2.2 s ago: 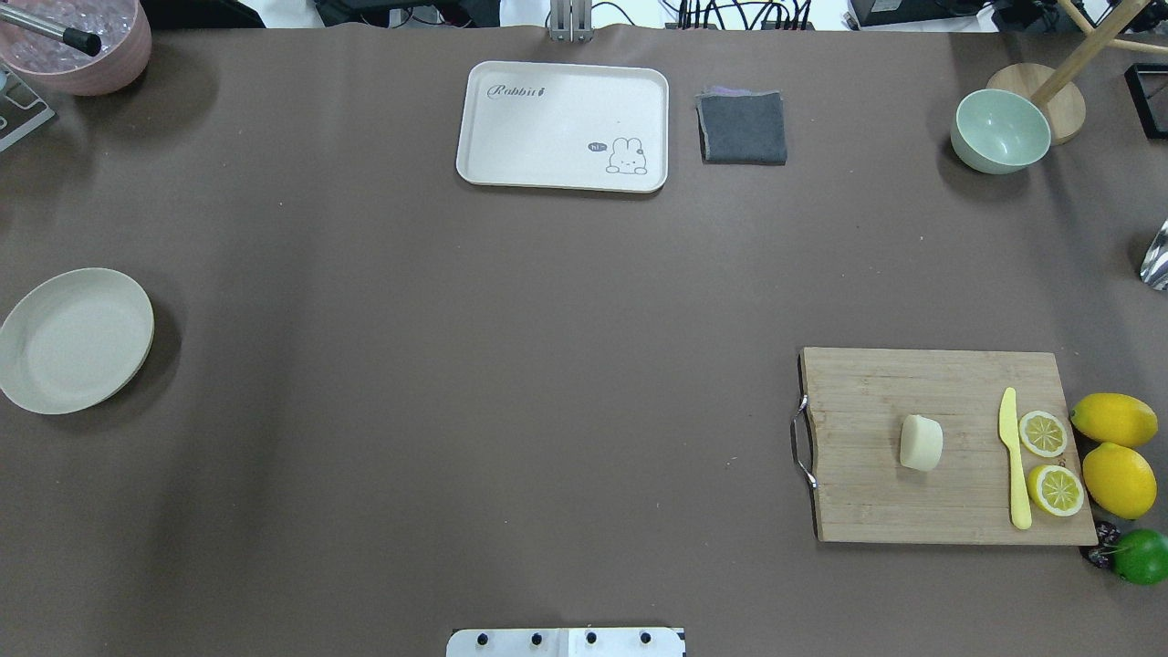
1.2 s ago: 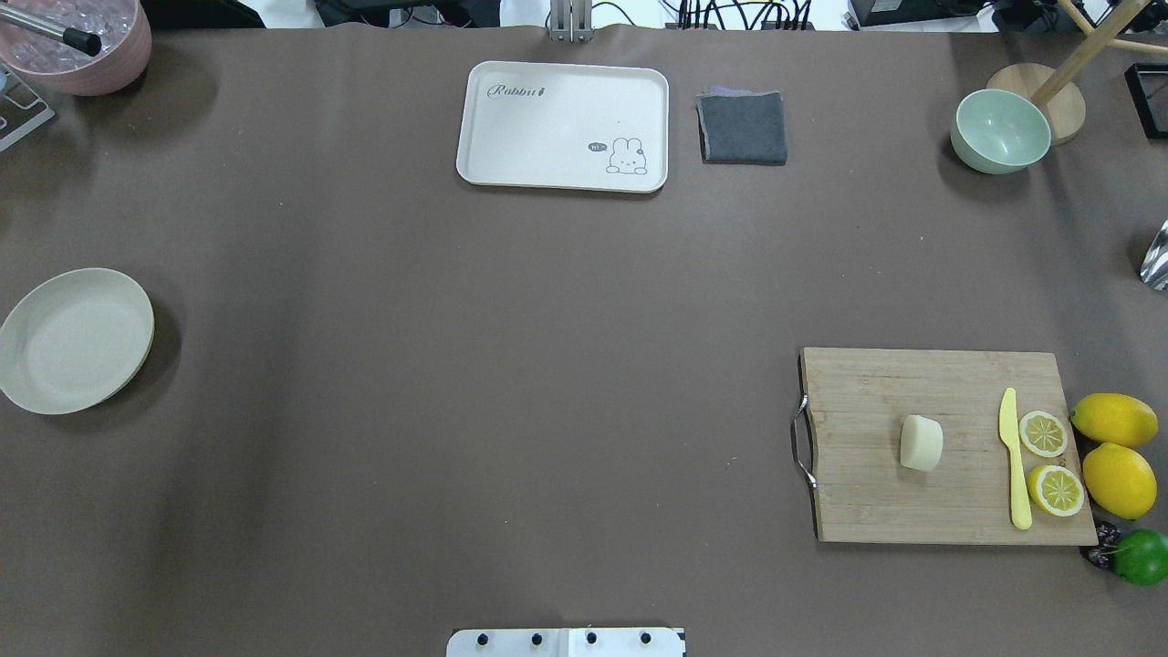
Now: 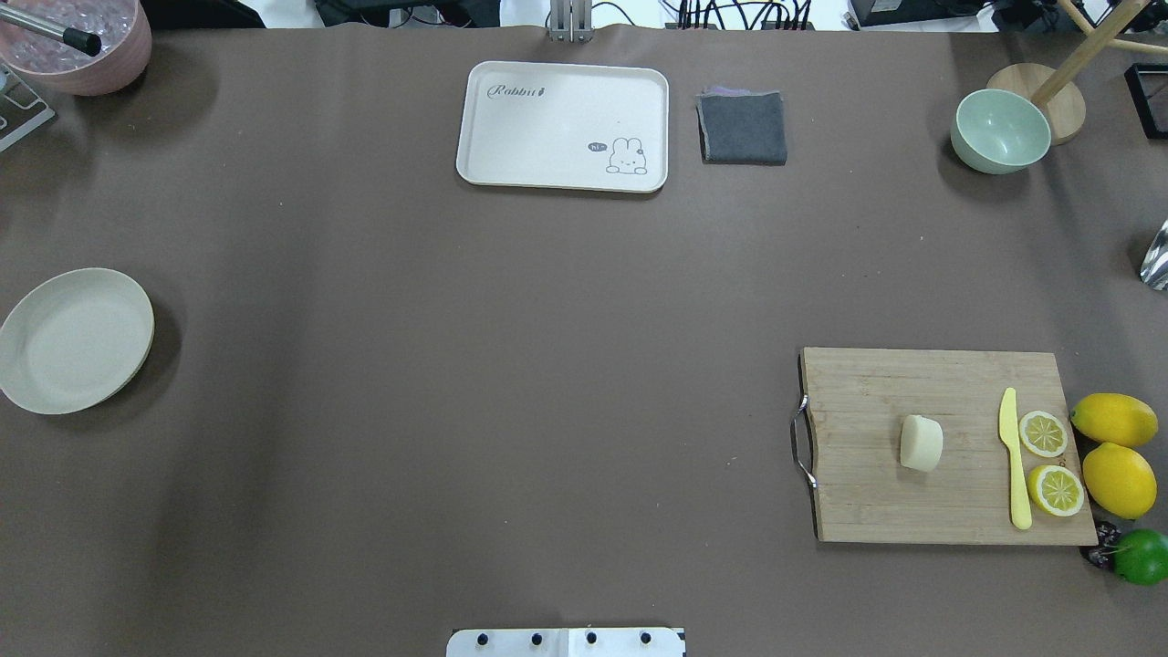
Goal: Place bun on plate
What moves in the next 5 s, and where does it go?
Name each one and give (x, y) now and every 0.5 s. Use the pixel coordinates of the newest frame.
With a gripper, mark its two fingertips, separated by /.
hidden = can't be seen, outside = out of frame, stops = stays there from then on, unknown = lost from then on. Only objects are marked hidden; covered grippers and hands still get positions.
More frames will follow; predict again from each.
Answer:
robot's left gripper: outside outside outside outside outside outside outside outside/(30, 288) (9, 307)/(46, 307) (7, 312)/(42, 312) (7, 317)/(37, 317)

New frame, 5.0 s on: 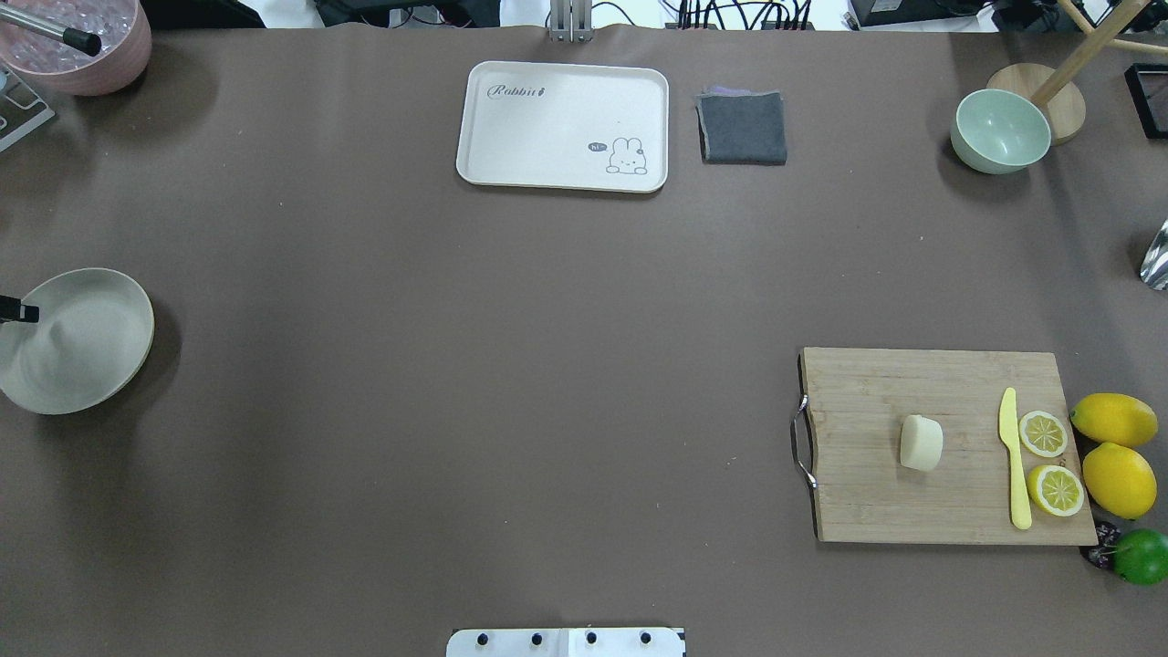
round cream plate: (75, 341) (76, 338) (82, 318) (110, 243) (202, 197) (336, 198) (456, 241) (571, 319) (569, 333) (568, 345) (568, 345)
robot's left gripper: (7, 317)/(38, 316) (20, 328)/(23, 328) (15, 319)/(17, 318) (38, 248)/(40, 247) (129, 209)/(131, 208) (277, 209)/(280, 208) (421, 278)/(424, 277) (498, 338)/(501, 337) (497, 359)/(500, 358) (479, 356)/(514, 343) (450, 328)/(512, 302)
robot's right gripper: outside outside outside outside (1068, 199)/(1139, 196) (984, 234)/(1052, 235) (988, 266)/(1057, 270) (964, 286)/(1036, 296) (931, 313)/(1003, 323) (917, 346)/(990, 352) (908, 401)/(980, 406)

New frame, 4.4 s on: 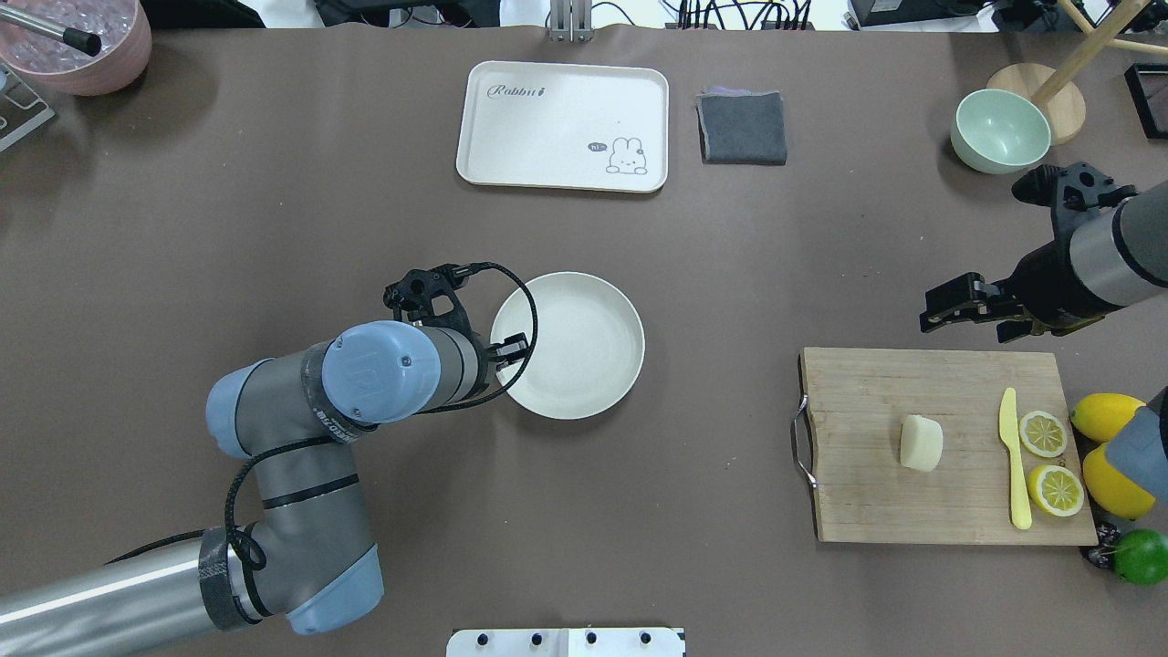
white steamed bun: (922, 442) (922, 442) (922, 442) (922, 442) (886, 412) (775, 367) (649, 343) (615, 345) (582, 346) (562, 346) (564, 345)
robot's left gripper: (484, 359)/(511, 349) (451, 331)/(514, 305) (445, 321)/(508, 295) (440, 317)/(503, 291) (402, 264)/(466, 241) (264, 164)/(334, 150) (108, 103)/(185, 102) (55, 103)/(134, 100) (43, 110)/(122, 107) (42, 111)/(121, 107) (34, 120)/(113, 117)
robot's right gripper: (919, 339)/(992, 346) (909, 394)/(981, 400) (894, 429)/(964, 434) (898, 436)/(944, 438) (882, 407)/(894, 407) (777, 364)/(787, 365) (629, 331)/(637, 331) (585, 326)/(592, 326) (573, 340)/(580, 340) (555, 344)/(592, 343) (545, 329)/(613, 329)

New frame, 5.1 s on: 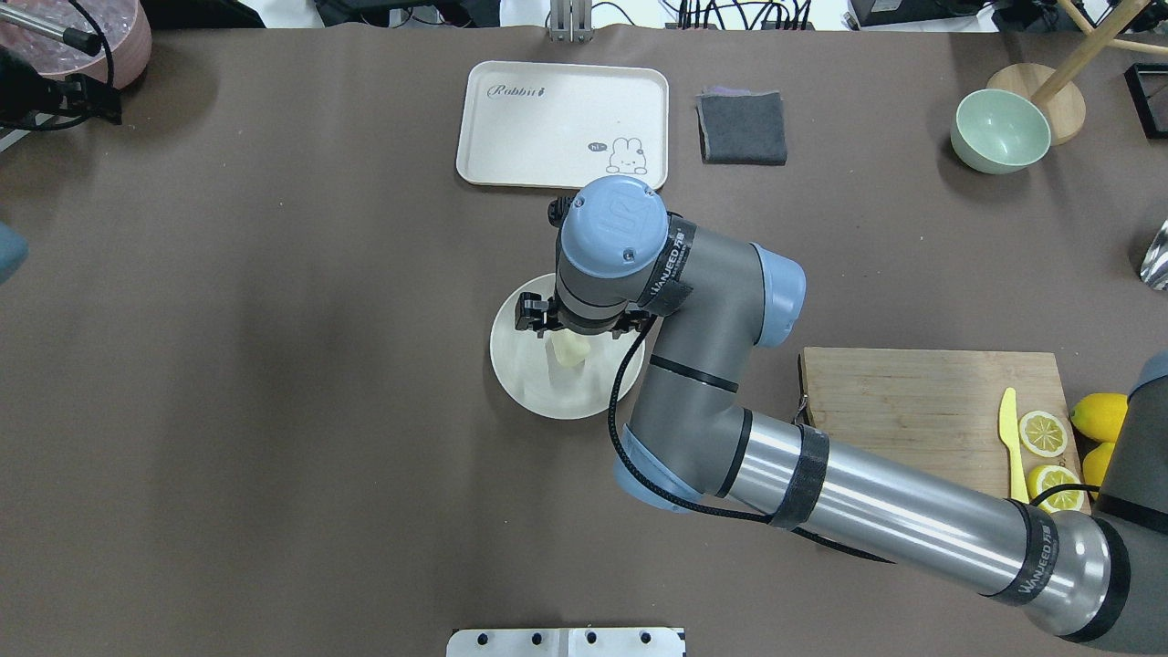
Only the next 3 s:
robot's left gripper: (33, 121)/(112, 119) outside/(58, 134) outside outside outside stops
robot's right gripper: (549, 325)/(618, 325) (644, 272)/(715, 268) (928, 247)/(1003, 233) outside outside stops

